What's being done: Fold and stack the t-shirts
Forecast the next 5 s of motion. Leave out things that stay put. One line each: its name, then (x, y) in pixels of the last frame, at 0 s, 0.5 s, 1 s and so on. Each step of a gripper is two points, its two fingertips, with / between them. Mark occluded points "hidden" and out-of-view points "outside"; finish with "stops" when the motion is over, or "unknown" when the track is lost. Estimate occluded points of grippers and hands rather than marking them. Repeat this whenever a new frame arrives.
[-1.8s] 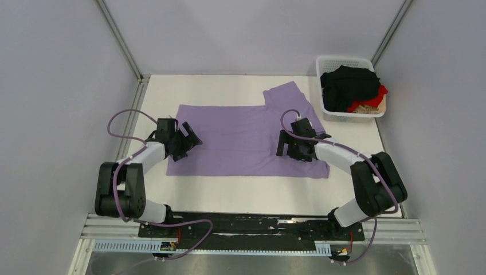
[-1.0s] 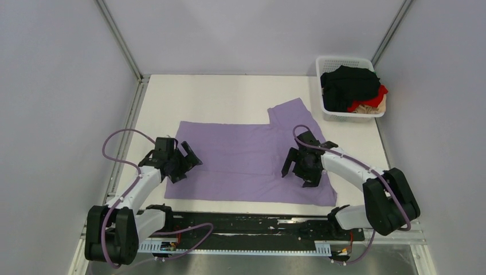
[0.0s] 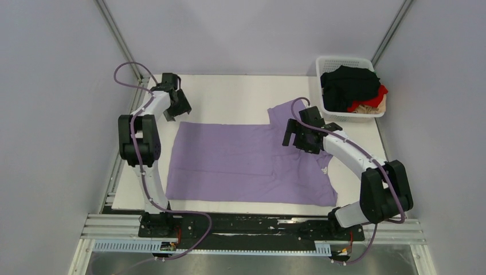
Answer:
purple t-shirt: (254, 159) (254, 159) (254, 159) (254, 159) (254, 159) (254, 161) (253, 167) (251, 174) (251, 175) (251, 175) (249, 165)
robot's left gripper: (175, 120)/(188, 113) (177, 126)/(185, 123) (183, 125)/(183, 125) (182, 125)/(182, 125) (184, 127)/(184, 127) (182, 128)/(182, 128) (178, 142)/(178, 142) (172, 156)/(172, 156) (160, 163)/(178, 151) (189, 159)/(206, 149) (189, 166)/(206, 155)
robot's right gripper: (284, 144)/(305, 150) (286, 143)/(307, 149) (285, 118)/(305, 124) (285, 101)/(301, 104) (293, 105)/(298, 105) (297, 112)/(298, 112) (303, 136)/(304, 137) (307, 164)/(309, 164) (296, 183)/(320, 191) (290, 170)/(310, 182) (290, 153)/(307, 167)

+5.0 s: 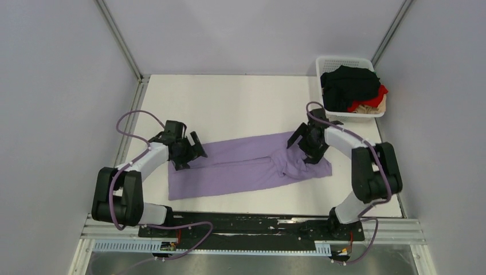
purple t-shirt: (249, 164) (247, 139) (247, 130) (248, 131) (248, 131) (247, 132) (248, 148) (250, 136) (251, 128) stops
robot's left gripper: (189, 166)/(206, 156) (216, 172)/(232, 163) (236, 173)/(254, 171) (199, 177)/(218, 173) (209, 185)/(216, 183) (213, 186)/(213, 186) (211, 198)/(211, 198) (223, 165)/(223, 165) (229, 132)/(229, 132) (229, 120)/(234, 119) (216, 119)/(234, 114)
robot's right gripper: (289, 148)/(306, 162) (266, 82)/(278, 93) (260, 79)/(273, 87) (249, 126)/(268, 120) (250, 191)/(260, 183) (253, 194)/(260, 190) (255, 214)/(256, 214) (262, 178)/(263, 177) (270, 140)/(271, 140) (272, 128)/(275, 128) (266, 132)/(286, 129)

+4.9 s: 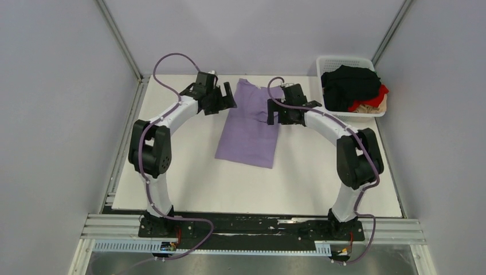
purple t-shirt: (251, 125) (251, 125) (251, 125) (250, 137) (251, 146) (254, 141) (254, 140) (254, 140) (244, 134) (215, 118) (187, 102)
robot's left gripper: (220, 112)/(237, 106) (205, 161)/(222, 155) (219, 156)/(223, 154) (216, 166)/(216, 166) (214, 156)/(214, 156) (231, 117)/(231, 117) (238, 112)/(240, 112) (228, 115)/(244, 113) (234, 131)/(236, 131) (210, 116)/(210, 116) (164, 93)/(164, 93)
robot's right gripper: (268, 122)/(288, 121) (260, 170)/(278, 164) (264, 168)/(270, 166) (260, 189)/(261, 188) (263, 179)/(264, 179) (281, 146)/(282, 146) (286, 133)/(288, 134) (285, 124)/(302, 129) (293, 134)/(311, 139) (308, 130)/(330, 137) (315, 129)/(337, 137)

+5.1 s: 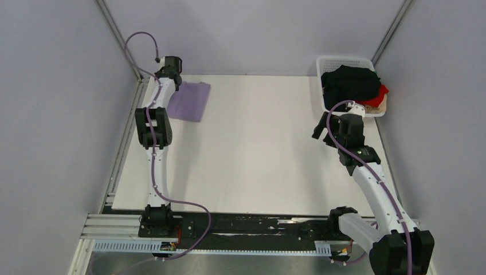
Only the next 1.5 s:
purple t-shirt: (184, 100) (173, 97) stops
robot's left gripper: (161, 92)/(161, 92) (142, 87)/(160, 85) (156, 89)/(176, 81) (198, 159)/(216, 155)
robot's right gripper: (316, 129)/(338, 137) (318, 129)/(340, 138) (314, 129)/(335, 139) (310, 144)/(329, 154)

